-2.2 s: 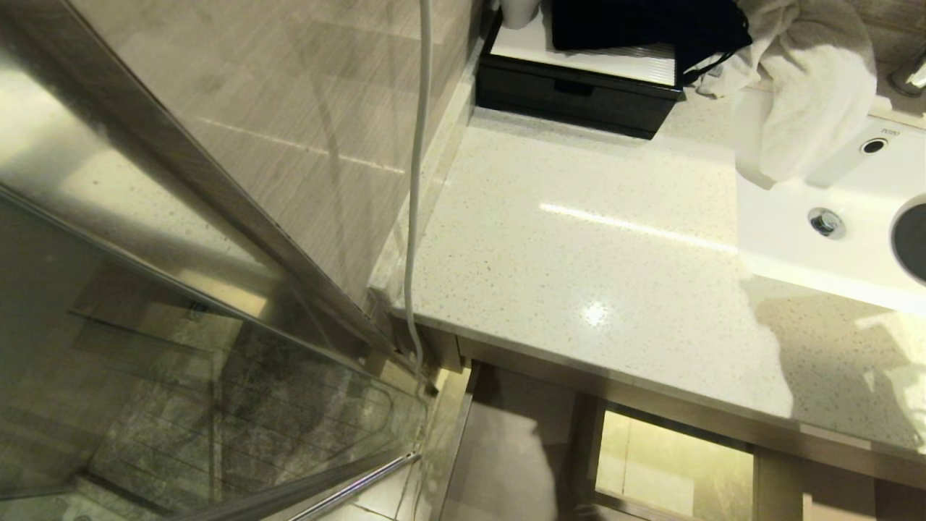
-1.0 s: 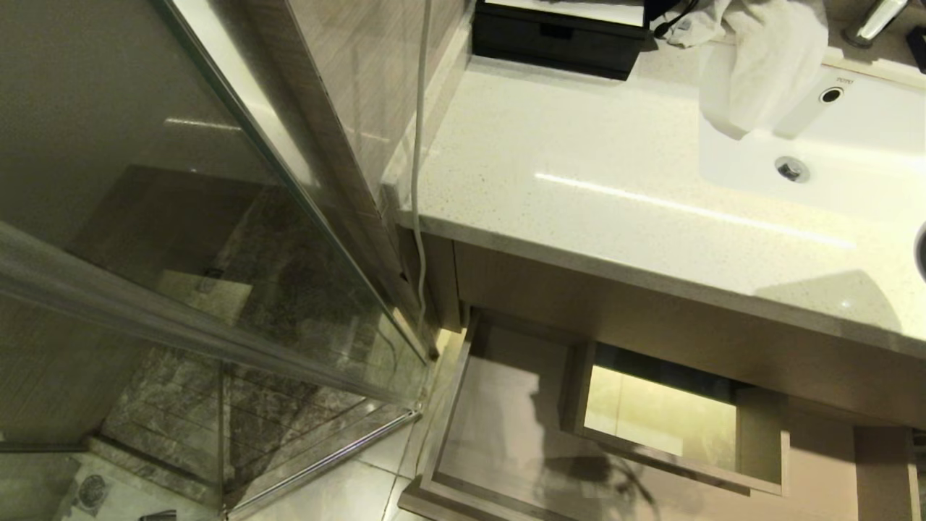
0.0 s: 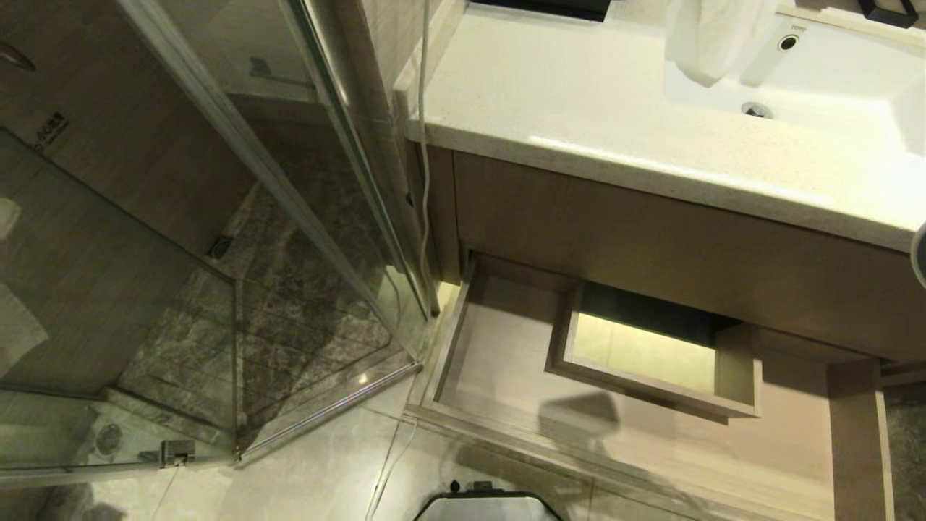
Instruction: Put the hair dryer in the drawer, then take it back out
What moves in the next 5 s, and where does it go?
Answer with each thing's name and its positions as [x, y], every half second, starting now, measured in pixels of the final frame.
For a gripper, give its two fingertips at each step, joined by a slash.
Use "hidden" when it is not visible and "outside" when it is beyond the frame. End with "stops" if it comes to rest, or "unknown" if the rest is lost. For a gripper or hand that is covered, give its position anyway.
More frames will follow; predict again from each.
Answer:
white hair dryer: [919, 256] [921, 258] [925, 263] hidden hidden hidden hidden [922, 308] hidden hidden hidden
wooden drawer: [645, 395] [643, 388] [647, 384] [652, 381] [660, 373] [667, 365] [672, 360] [663, 357] [614, 318] [608, 318] [547, 319]

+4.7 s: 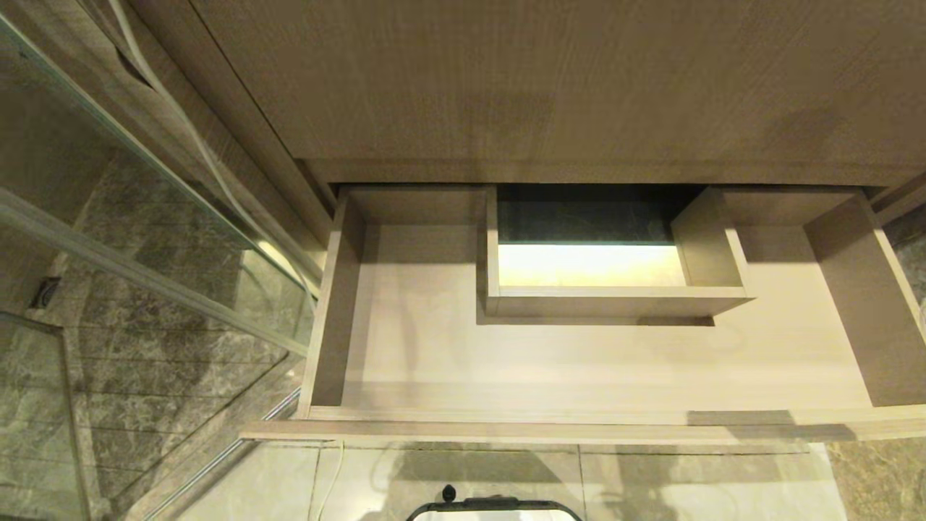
white hair dryer: hidden hidden hidden hidden hidden [765, 231] [732, 220] [702, 216] [677, 226] [661, 230] [653, 232]
wooden drawer: [606, 318] [523, 320] [506, 327] stops
right gripper: outside outside outside outside outside [722, 226]/[750, 217] [700, 218]/[726, 211] [677, 215]/[702, 210] [652, 222]/[675, 218] [637, 224]/[661, 219] [647, 224]/[669, 219]

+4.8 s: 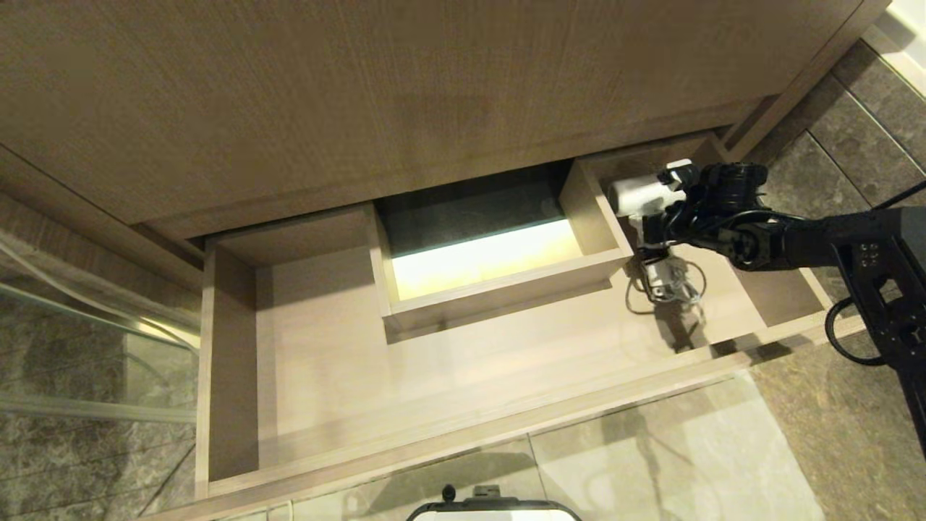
white hair dryer: [654, 232] [651, 233] [648, 234] [645, 234] [645, 234] [636, 232] [609, 226] [582, 219] [558, 215] [569, 219] [650, 238]
wooden drawer: [506, 327] [506, 327] [506, 327] [506, 327] [506, 327] [498, 328] [471, 332] [444, 335] [421, 339] [431, 337] [511, 327]
right gripper: [631, 223]/[654, 219] [672, 225]/[691, 220] [713, 227]/[728, 221] [796, 259]/[807, 252] [896, 313]/[904, 307] outside outside outside outside outside outside

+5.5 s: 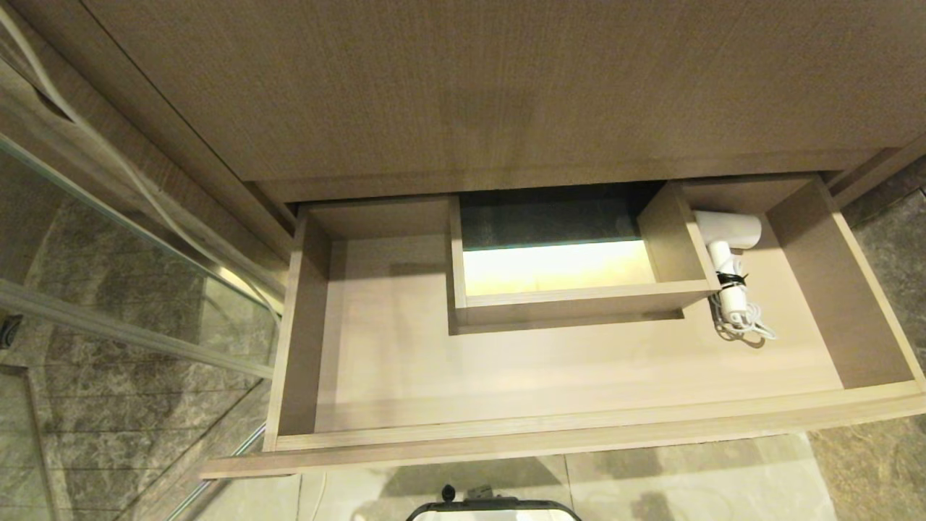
white hair dryer: [732, 268] [734, 269] [734, 269] [728, 256] [722, 244] [715, 228] [690, 177] hidden hidden hidden hidden
wooden drawer: [579, 324] [579, 324] [579, 324] [576, 308] [574, 293] [571, 275] [567, 229] [564, 211] stops
right gripper: outside outside outside outside outside [773, 338]/[783, 334] [784, 284]/[791, 279] [828, 331]/[835, 325] [880, 365]/[887, 360] outside outside

